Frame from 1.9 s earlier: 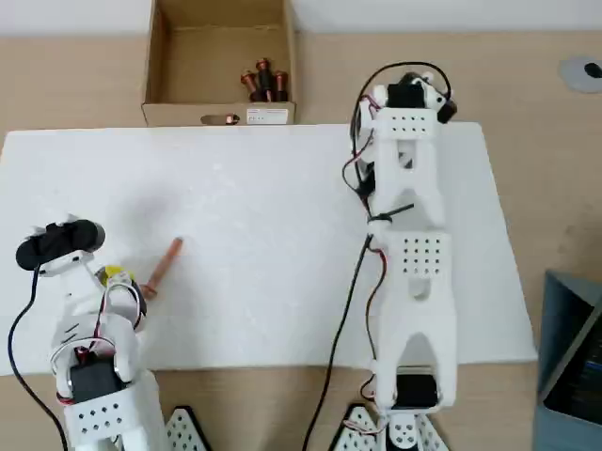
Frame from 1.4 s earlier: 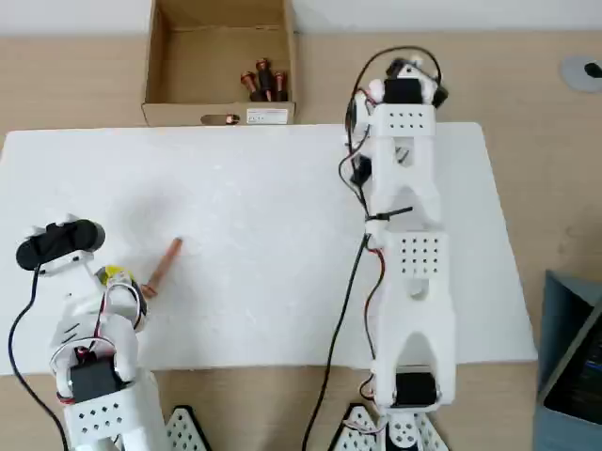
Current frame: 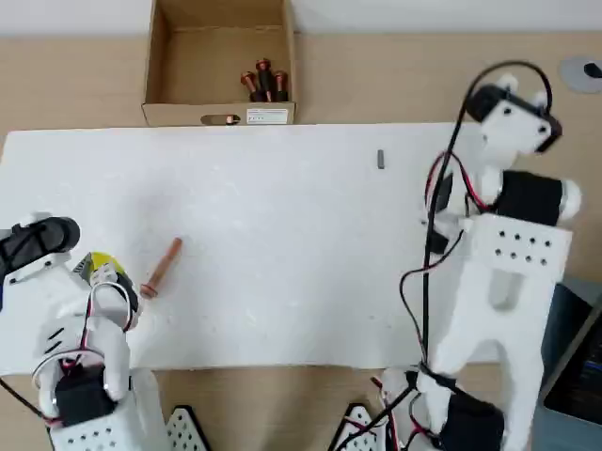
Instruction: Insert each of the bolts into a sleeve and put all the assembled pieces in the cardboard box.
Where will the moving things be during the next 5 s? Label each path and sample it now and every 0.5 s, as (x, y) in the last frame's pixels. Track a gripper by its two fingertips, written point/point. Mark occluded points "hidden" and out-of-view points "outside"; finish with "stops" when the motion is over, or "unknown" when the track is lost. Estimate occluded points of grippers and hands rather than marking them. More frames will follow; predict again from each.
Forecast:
copper bolt: (162, 268) (162, 268) (162, 268) (162, 268) (162, 268) (162, 268) (162, 266) (153, 238) (132, 195) (101, 182) (89, 188)
left gripper: (97, 254)/(90, 255) (106, 260)/(93, 257) (115, 267)/(97, 259) (131, 267)/(107, 262) (151, 262)/(123, 266) (172, 257)/(139, 270) (172, 264)/(149, 270) (164, 240)/(145, 248) (149, 199)/(135, 213) (112, 178)/(108, 194) (98, 181)/(96, 196)
right gripper: (461, 184)/(480, 194) (457, 203)/(476, 211) (453, 221)/(472, 229) (451, 228)/(470, 236) stops

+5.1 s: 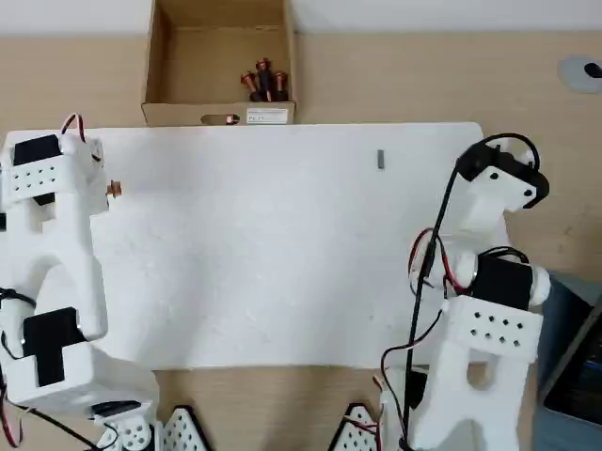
copper bolt: (87, 190) (89, 192) (89, 192) (92, 195) (95, 197) (97, 204) (99, 208) (99, 211) (101, 217) (103, 220) (110, 202)
left gripper: (96, 182)/(95, 197) (94, 175)/(95, 201) (68, 152)/(58, 177) (64, 163)/(39, 163) (88, 171)/(62, 163) (103, 176)/(71, 169) (113, 187)/(79, 178) (119, 204)/(86, 191) (121, 214)/(95, 200) (121, 215)/(104, 205) (127, 193)/(111, 187)
right gripper: (451, 228)/(470, 236) (451, 228)/(470, 236) (451, 228)/(470, 236) (461, 230)/(480, 239) (461, 230)/(480, 239) (461, 230)/(480, 239) (461, 230)/(480, 239) (461, 230)/(480, 239) (461, 230)/(480, 239) (464, 226)/(483, 235) (465, 216)/(484, 223)

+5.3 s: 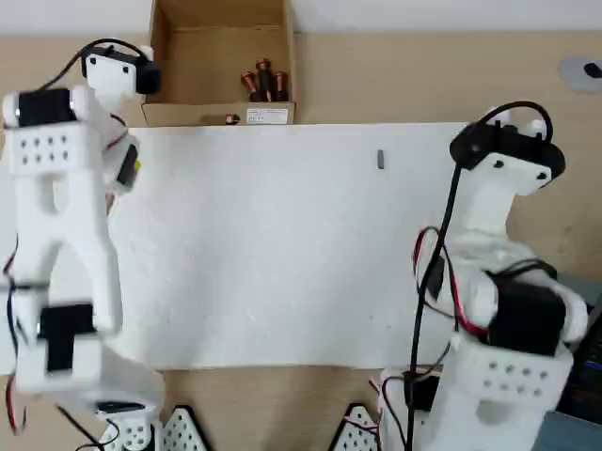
copper bolt: (117, 184) (129, 256) (142, 241) (150, 238) (184, 231) (205, 226) (208, 225) (217, 230) (235, 238) (243, 246) (251, 255)
left gripper: (133, 171)/(117, 166) (141, 235)/(122, 235) (142, 221)/(126, 227) (146, 220)/(131, 232) (178, 213)/(163, 226) (200, 207)/(183, 220) (204, 205)/(186, 219) (213, 209)/(194, 222) (229, 218)/(210, 228) (232, 231)/(211, 235) (234, 245)/(213, 242)
right gripper: (463, 209)/(483, 214) (455, 234)/(475, 237) (431, 220)/(451, 220) (364, 212)/(383, 208) (307, 228)/(324, 219) (260, 259)/(276, 245) (252, 265)/(267, 248) (251, 264)/(266, 247) (249, 265)/(264, 248) stops

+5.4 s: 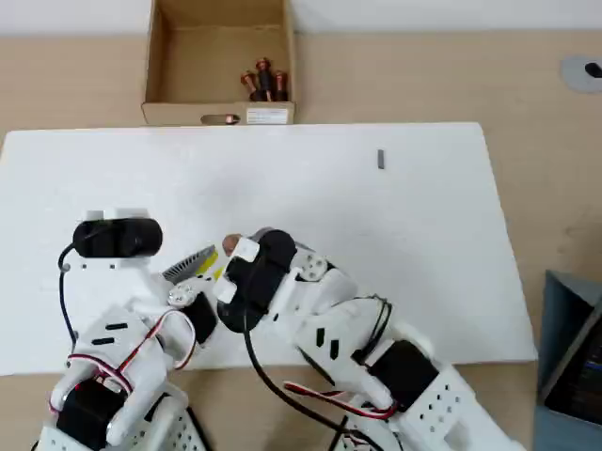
copper bolt: (258, 262) hidden hidden hidden hidden (345, 147) (316, 69) (280, 60) (258, 93) (253, 92) (247, 92)
left gripper: (235, 256)/(214, 247) (229, 252)/(217, 247) (211, 242)/(205, 240) (173, 238)/(167, 237) (145, 258)/(139, 258) (141, 274)/(134, 274) stops
right gripper: (250, 271)/(265, 254) (250, 271)/(265, 254) (250, 270)/(265, 253) (278, 253)/(294, 238) (329, 209)/(347, 200) (335, 145)/(354, 139) (307, 73)/(325, 67) (273, 66)/(290, 59) (254, 96)/(271, 88) (250, 93)/(269, 82) (246, 90)/(267, 77)

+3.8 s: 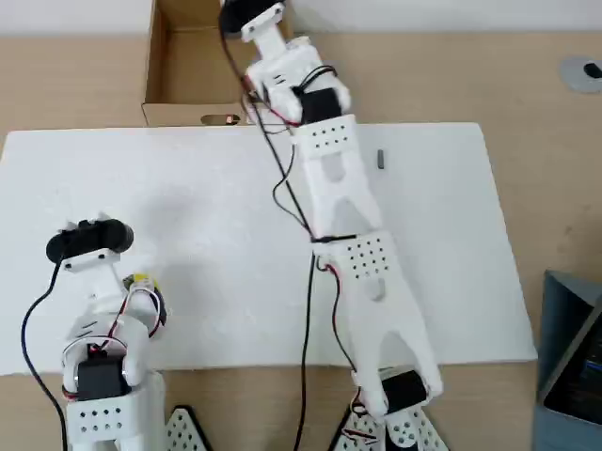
copper bolt: (261, 93) (255, 92) (249, 92) (244, 91) stops
right gripper: (256, 98)/(272, 90) (252, 95)/(270, 85) (248, 91)/(268, 79) (244, 88)/(266, 73) (285, 56)/(313, 41) (340, 44)/(373, 30) (424, 109)/(460, 96) (401, 164)/(429, 155) (378, 219)/(397, 214) (364, 253)/(377, 250) (364, 255)/(375, 252)

